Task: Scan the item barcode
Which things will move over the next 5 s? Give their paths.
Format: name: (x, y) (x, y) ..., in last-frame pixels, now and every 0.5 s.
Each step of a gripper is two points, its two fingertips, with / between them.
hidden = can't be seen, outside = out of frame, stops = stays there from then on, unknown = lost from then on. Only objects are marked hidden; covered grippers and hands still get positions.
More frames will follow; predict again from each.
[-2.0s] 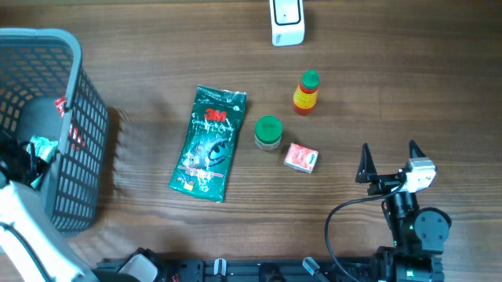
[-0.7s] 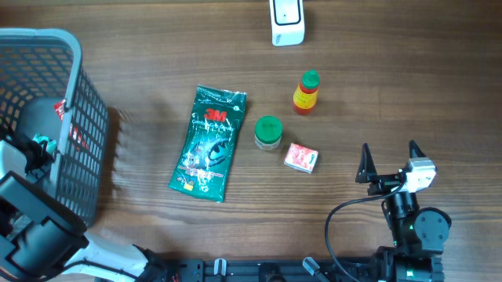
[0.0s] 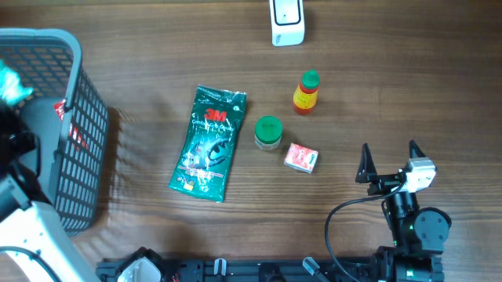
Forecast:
light teal wipes packet: (6, 84) (183, 66) (266, 128) (269, 142) hidden (264, 164) stops
red stick sachet: (71, 125) (71, 125) (71, 125) (71, 125) (71, 125) (71, 125) (71, 125) (71, 125) (71, 125) (69, 127) (38, 86)
robot's left gripper: (2, 99)/(1, 98) (205, 68)/(206, 67) (260, 130)/(260, 130) (262, 147)/(263, 146) (241, 134)/(266, 129) (93, 81)/(134, 51) outside (37, 113)/(67, 93) (58, 123)/(86, 108) (72, 124)/(72, 124) outside

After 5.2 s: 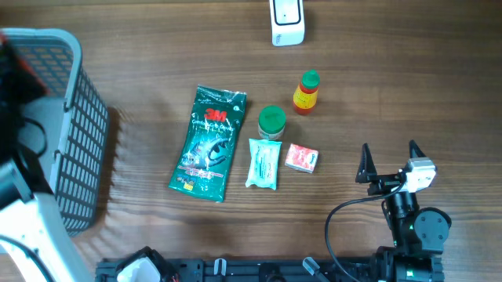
red stick sachet: (17, 58) (234, 91) (292, 154) (317, 180) (319, 183) stops
robot's left gripper: (8, 46)/(9, 46) (249, 91)/(249, 91) (318, 152)/(319, 152) (291, 129)/(313, 147) (192, 32)/(241, 40) (134, 144)/(180, 138) (149, 181)/(191, 171) (156, 181)/(197, 171) (143, 164)/(182, 152) (126, 168)/(164, 150) (126, 168)/(164, 150)
robot's right gripper: (365, 145)/(408, 142) (365, 145)/(408, 142) (365, 145)/(408, 142) (365, 145)/(408, 142) (365, 145)/(408, 142) (365, 145)/(408, 142) (365, 145)/(408, 142) (365, 145)/(407, 142) (366, 141)/(383, 151) (339, 145)/(355, 158) (309, 147)/(325, 156)

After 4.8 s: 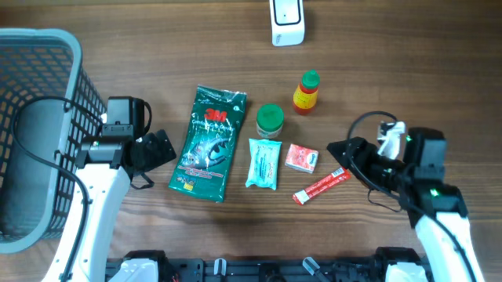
small pink and white packet: (301, 158) (300, 155) (296, 152) (291, 188) (289, 204) (289, 205) (289, 197) (288, 181) (287, 166) (291, 143) (290, 92)
robot's right gripper: (328, 147)/(344, 161) (303, 157)/(314, 163) (306, 149)/(307, 149) (297, 169)/(298, 168) (301, 194)/(301, 193) (300, 191)/(300, 190) (300, 192)/(300, 191) (300, 185)/(300, 184) (299, 175)/(299, 174) (307, 130)/(307, 130) (303, 114)/(303, 115)

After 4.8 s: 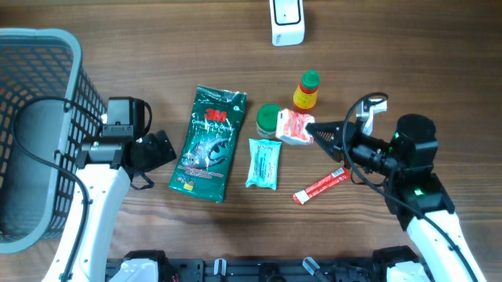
small pink and white packet: (295, 127) (282, 40) (288, 6) (277, 12) (313, 12) hidden hidden hidden hidden hidden hidden
robot's right gripper: (308, 127)/(308, 127) (297, 37)/(297, 37) (298, 9)/(298, 10) (288, 20)/(288, 21) (311, 22)/(311, 23) outside outside outside (315, 56)/(348, 69) (292, 69)/(331, 70) (297, 80)/(315, 78)

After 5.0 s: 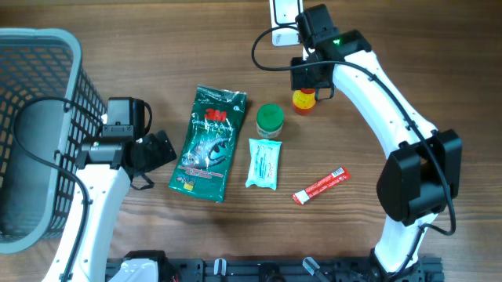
red sauce bottle with yellow label and green cap: (306, 93) (309, 107) (313, 121) (315, 132) (315, 132) (315, 132) (315, 132) (312, 132) (310, 134) (324, 137) (345, 141)
robot's right gripper: (297, 80)/(315, 78) (308, 98)/(323, 97) (311, 113)/(326, 113) (308, 113)/(328, 112) (307, 90)/(351, 98) (397, 77)/(411, 124) (332, 103)/(345, 137) (299, 118)/(317, 148) (294, 125)/(304, 142) (301, 111)/(312, 114) (340, 123)/(361, 130)

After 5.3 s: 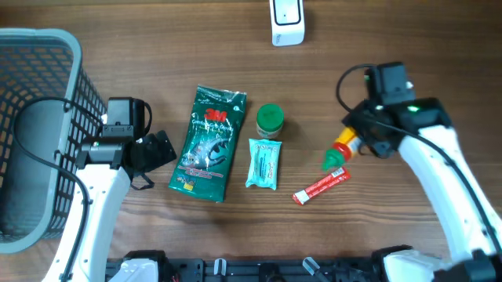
red sauce bottle with yellow label and green cap: (347, 143) (312, 136) (314, 137) (315, 139) (315, 139) (315, 139) (315, 139) (325, 159) (322, 166) (314, 162) (290, 147)
robot's right gripper: (352, 121)/(370, 139) (325, 118)/(337, 139) (317, 119)/(334, 141) (346, 125)/(361, 140) (318, 111)/(340, 125) (310, 114)/(331, 126) (311, 129)/(333, 142) (328, 154)/(346, 164) (329, 156)/(340, 164) (319, 157)/(330, 166) (278, 132)/(289, 149)

